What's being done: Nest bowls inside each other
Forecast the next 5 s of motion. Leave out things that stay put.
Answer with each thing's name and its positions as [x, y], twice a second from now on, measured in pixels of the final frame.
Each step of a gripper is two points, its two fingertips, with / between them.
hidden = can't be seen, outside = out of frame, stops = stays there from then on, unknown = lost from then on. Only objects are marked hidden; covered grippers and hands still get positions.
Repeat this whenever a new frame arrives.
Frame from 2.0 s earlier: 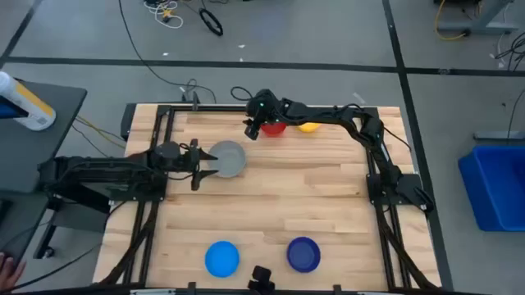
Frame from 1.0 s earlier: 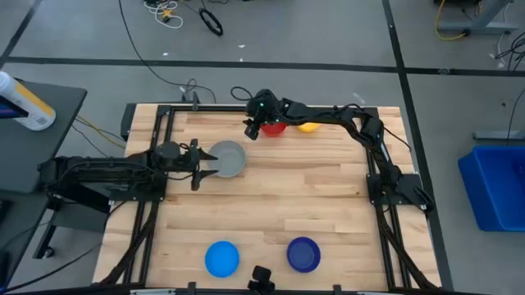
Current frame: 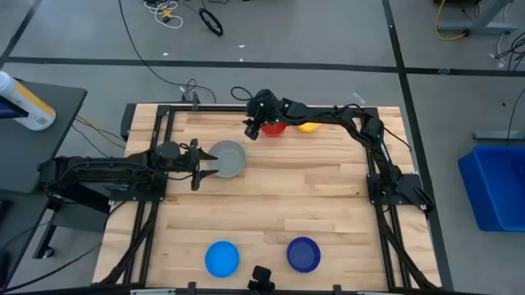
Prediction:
yellow bowl: [308, 119] [308, 119] [308, 119] [308, 119] [308, 119] [308, 119] [308, 119] [308, 119] [308, 119] [300, 121] [279, 125]
robot's left gripper: [218, 159]/[218, 170] [217, 148]/[220, 159] [218, 145]/[221, 157] [218, 147]/[221, 158] [218, 147]/[220, 159] [218, 147]/[220, 159] [218, 147]/[220, 159] [218, 147]/[220, 159] [218, 147]/[220, 159] [218, 147]/[220, 159] [216, 142]/[220, 154]
robot's right gripper: [243, 122]/[246, 115] [238, 127]/[241, 122] [237, 162]/[234, 157] [236, 156]/[236, 150] [283, 139]/[285, 134] [292, 147]/[295, 144] [299, 138]/[306, 130] [299, 134]/[304, 128] [304, 130]/[308, 124] [304, 133]/[306, 131] [282, 134]/[283, 134]

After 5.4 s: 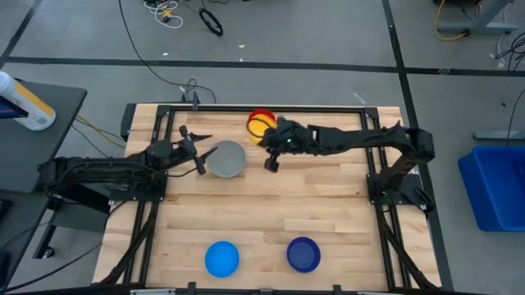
yellow bowl: [262, 129] [233, 147] [228, 154] [227, 158] stops
red bowl: [262, 121] [262, 121] [262, 121] [262, 121] [262, 121] [262, 121] [262, 121] [262, 122] [262, 122] [262, 123] [246, 134]
robot's left gripper: [211, 135]/[217, 146] [197, 127]/[205, 138] stops
robot's right gripper: [256, 144]/[256, 144] [229, 157]/[229, 157] [227, 164]/[227, 164] [225, 163]/[227, 155] [246, 143]/[248, 134] [260, 130]/[263, 123] [259, 136]/[263, 128] [259, 137]/[263, 130] [259, 137]/[261, 131] [260, 134]/[260, 134] [243, 139]/[243, 139]

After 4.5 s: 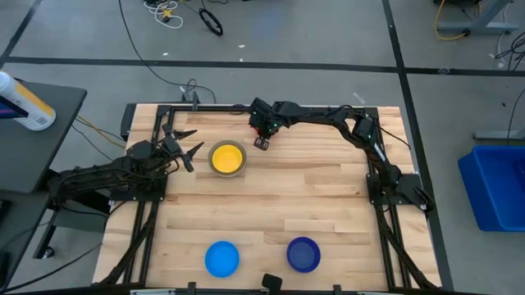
red bowl: [262, 123] [246, 134] [232, 145] [225, 154] [228, 157] stops
robot's right gripper: [260, 134]/[260, 134] [243, 139]/[243, 139] [231, 158]/[231, 158] [224, 164]/[224, 164] [229, 169]/[229, 168] [226, 174]/[228, 163] [238, 200]/[239, 187] [267, 217]/[270, 204] [275, 235]/[279, 223] [233, 258]/[234, 247] [259, 264]/[258, 251]

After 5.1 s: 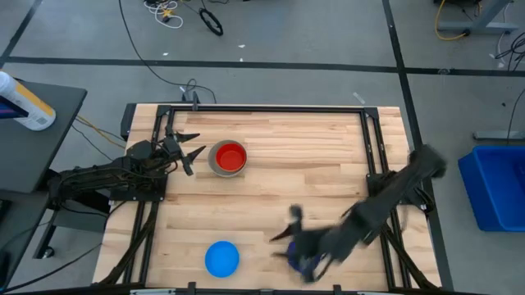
dark blue bowl: [304, 255] [304, 255] [304, 255] [304, 255] [304, 255] [304, 255] [304, 255] [304, 255] [304, 255] [296, 241] [263, 177]
robot's right gripper: [271, 256]/[269, 243] [308, 232]/[305, 222] [300, 221]/[298, 211] [296, 212]/[296, 202] [294, 206]/[293, 198] [297, 217]/[297, 209] [302, 239]/[303, 228] [304, 241]/[305, 230] [305, 244]/[307, 234] [294, 227]/[294, 227] [267, 163]/[267, 163]

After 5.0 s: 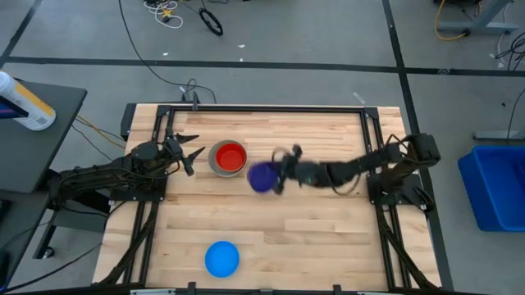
dark blue bowl: [263, 177] [235, 157] [232, 154] [232, 157] stops
robot's left gripper: [199, 136]/[205, 147] [197, 133]/[203, 144] [197, 134]/[203, 144] [197, 134]/[203, 144] [197, 134]/[203, 144] [197, 134]/[203, 144] [198, 136]/[204, 147] [199, 137]/[205, 148] [199, 137]/[205, 147] [199, 138]/[205, 148] [212, 158]/[213, 170]
robot's right gripper: [267, 163]/[267, 163] [233, 144]/[233, 144] [238, 140]/[238, 140] [236, 148]/[236, 148] [233, 157]/[236, 149] [228, 143]/[233, 134] [222, 168]/[223, 157] [257, 162]/[257, 153] [311, 172]/[310, 163] [327, 180]/[326, 169] [324, 179]/[324, 169]

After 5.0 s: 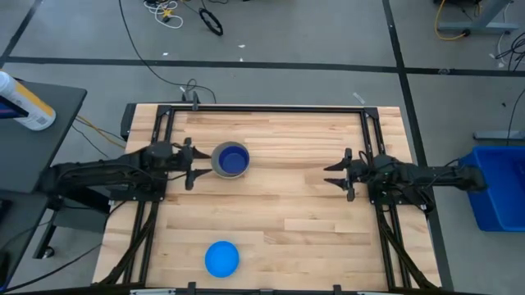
light blue bowl: [222, 259] [222, 259] [222, 259] [222, 259] [222, 259] [222, 260] [229, 254] [238, 213] [239, 178] [234, 162] [231, 158]
robot's left gripper: [212, 158]/[213, 170] [213, 187]/[209, 198] [212, 205]/[208, 217] [221, 233]/[216, 245] [226, 237]/[224, 249] [227, 241]/[227, 250] [229, 243]/[229, 243] [240, 197]/[240, 197] [231, 147]/[231, 147] [228, 144]/[228, 144] [224, 146]/[224, 146]

